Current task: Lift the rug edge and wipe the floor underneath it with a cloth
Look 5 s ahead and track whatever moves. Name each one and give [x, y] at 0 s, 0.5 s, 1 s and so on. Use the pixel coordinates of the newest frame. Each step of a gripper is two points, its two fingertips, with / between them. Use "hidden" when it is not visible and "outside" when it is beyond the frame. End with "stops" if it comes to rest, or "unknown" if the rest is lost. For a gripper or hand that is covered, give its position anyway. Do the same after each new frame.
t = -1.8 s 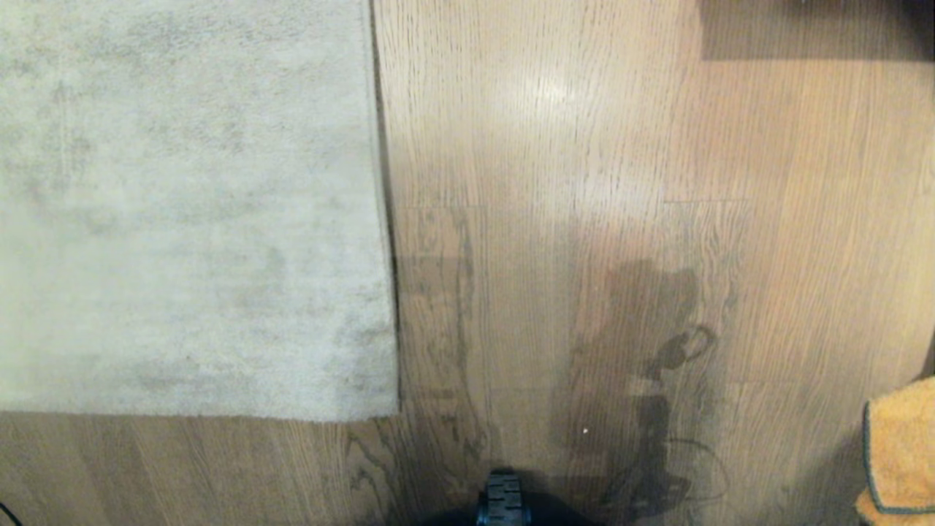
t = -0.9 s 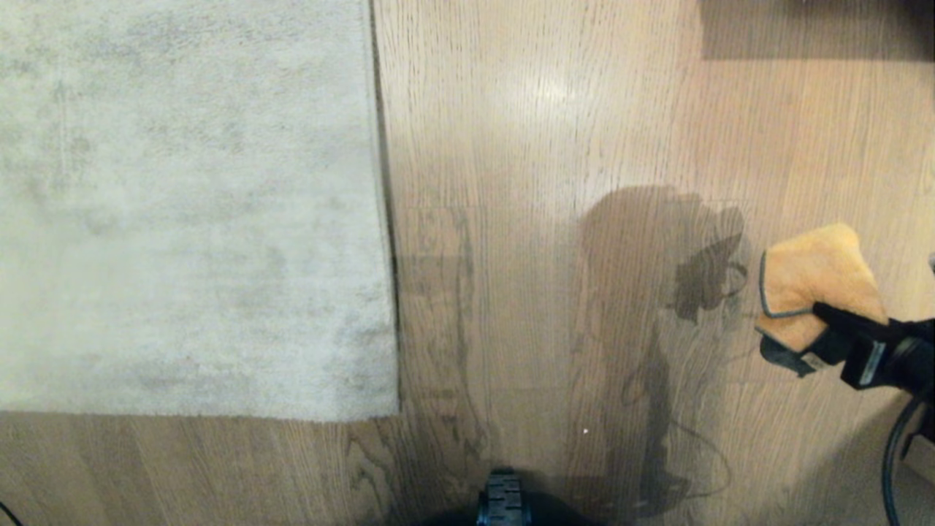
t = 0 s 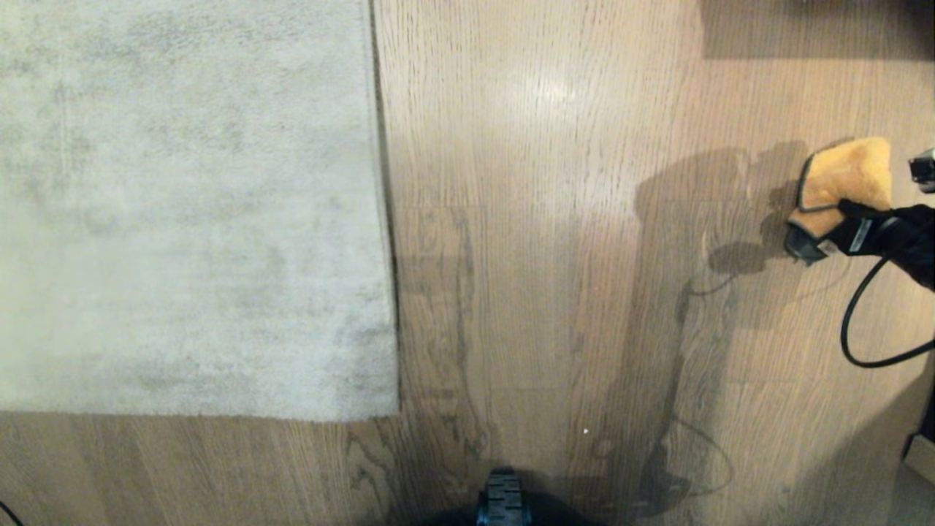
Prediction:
orange and grey cloth: [839, 194] [824, 204] [804, 212] [797, 210] [800, 204] stops
robot's right gripper: [860, 204]/[864, 203] [845, 212]/[849, 212] [814, 224]/[818, 224] [807, 221]/[825, 219] [793, 210]/[846, 205] [799, 204]/[868, 196] [818, 210]/[896, 197] [845, 249]/[931, 235] [875, 271]/[933, 261] [908, 278]/[910, 278] [934, 297]/outside

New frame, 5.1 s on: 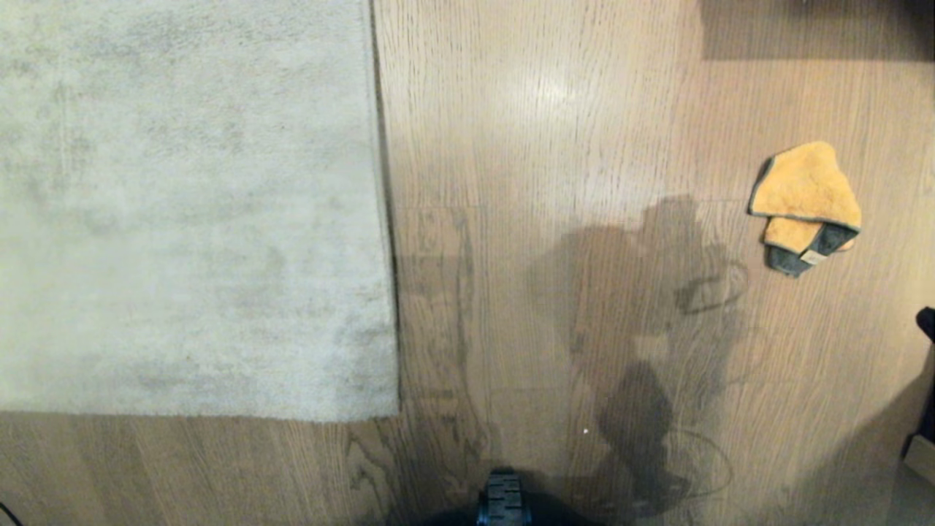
orange and grey cloth: [804, 205] [804, 205] [804, 205] [804, 205] [804, 205] [804, 205] [804, 205] [804, 205] [794, 211] [773, 227] [747, 248]

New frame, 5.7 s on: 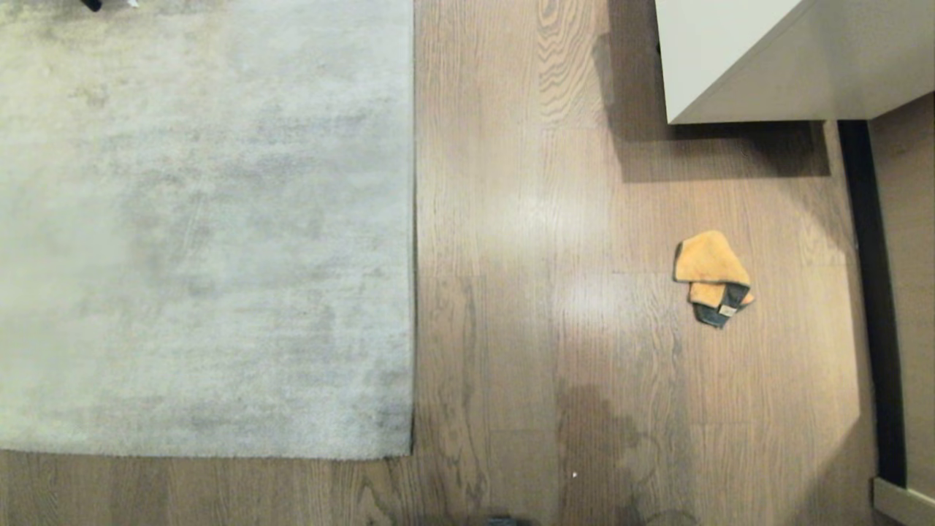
orange and grey cloth: [713, 276] [699, 297] [685, 317] [674, 337] [665, 357] [660, 378] [656, 400] [653, 422] [651, 438] stops

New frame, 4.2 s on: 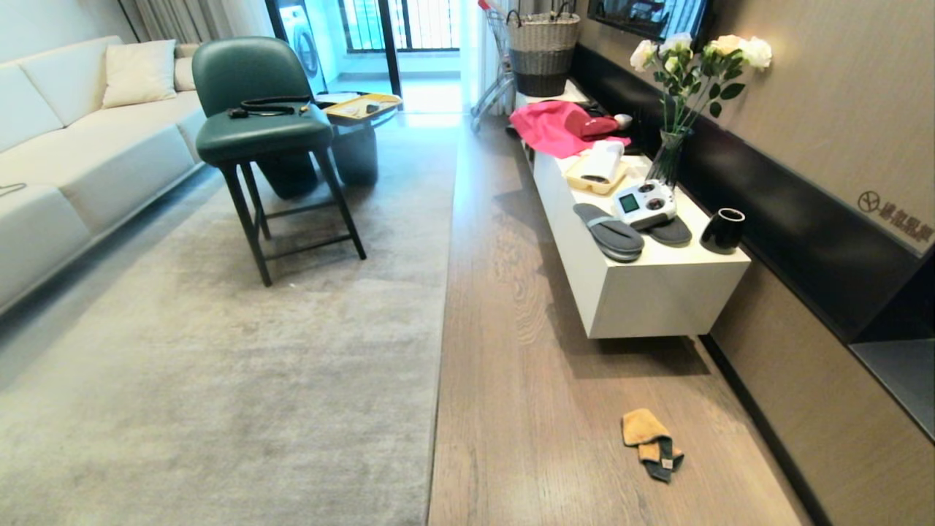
orange and grey cloth: [650, 443] [650, 443] [650, 443] [650, 443] [647, 449] [641, 461] [635, 471] [629, 480] [624, 488] [620, 493] [618, 495]

